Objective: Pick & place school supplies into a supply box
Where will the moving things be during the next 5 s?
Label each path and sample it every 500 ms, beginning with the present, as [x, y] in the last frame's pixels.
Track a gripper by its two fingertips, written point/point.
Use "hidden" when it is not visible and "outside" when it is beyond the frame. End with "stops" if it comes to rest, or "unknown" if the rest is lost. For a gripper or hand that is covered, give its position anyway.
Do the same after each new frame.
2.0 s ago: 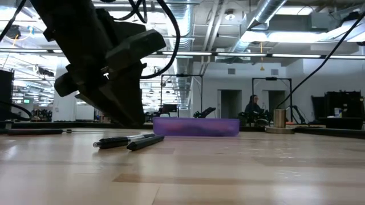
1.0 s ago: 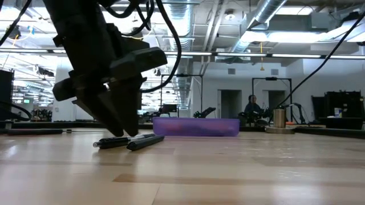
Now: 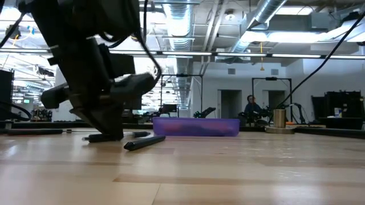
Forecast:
clear pen with black grip: [117, 137] [143, 113] [187, 91] [188, 108] [188, 126] [188, 129] stops
robot's left gripper: [114, 141]/[116, 141] [145, 111]/[146, 112] [184, 91]/[185, 92] [181, 96]/[183, 97] [182, 93]/[187, 95] [181, 79]/[190, 78] [158, 57]/[170, 51] [153, 58]/[166, 50] [163, 103]/[181, 96] [151, 111]/[167, 108] [145, 125]/[158, 128]

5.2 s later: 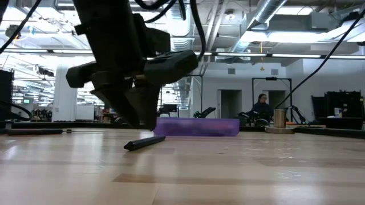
black pen: [145, 143] [145, 143] [147, 143] [146, 142] [178, 90] [197, 77] [202, 107] [203, 126] [203, 130] stops
robot's left gripper: [138, 126]/[151, 129] [144, 138]/[158, 141] [143, 159]/[151, 162] [152, 156]/[154, 157] [182, 75]/[183, 75] [203, 77]/[204, 77] [195, 110]/[196, 110] [191, 104]/[194, 108] [147, 17]/[151, 13] [40, 60]/[43, 60] [16, 111]/[19, 112]

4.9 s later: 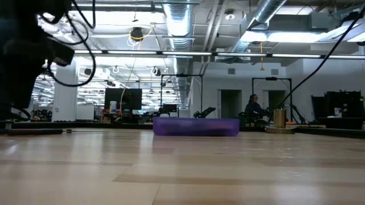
red and black scissors: [46, 132] [46, 132] [46, 132] [46, 132] [47, 132] [48, 131] [81, 112] [114, 94] [149, 80] [188, 108] [189, 122]
robot's left gripper: [21, 108]/[24, 109] [21, 110]/[23, 112] [21, 118]/[23, 121] [28, 125]/[29, 129] [22, 137]/[24, 141] [35, 135]/[35, 136] [52, 131]/[53, 132] [97, 103]/[98, 104] [139, 78]/[139, 78] [181, 104]/[181, 104] [177, 104]/[180, 107]

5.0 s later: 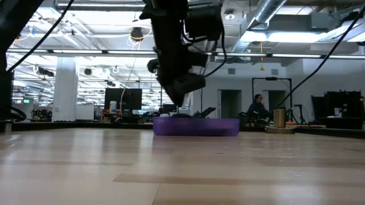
robot's left gripper: [177, 104]/[180, 107] [161, 76]/[166, 82] outside [112, 18]/[107, 6] [106, 58]/[101, 48] [104, 69]/[101, 61] [98, 94]/[96, 89] [84, 118]/[81, 116] [93, 93]/[91, 88] [99, 64]/[99, 56] [96, 53]/[95, 43]
robot's right gripper: outside outside/[363, 59] [354, 111]/[340, 109] outside outside outside/[350, 5] outside/[352, 19] stops

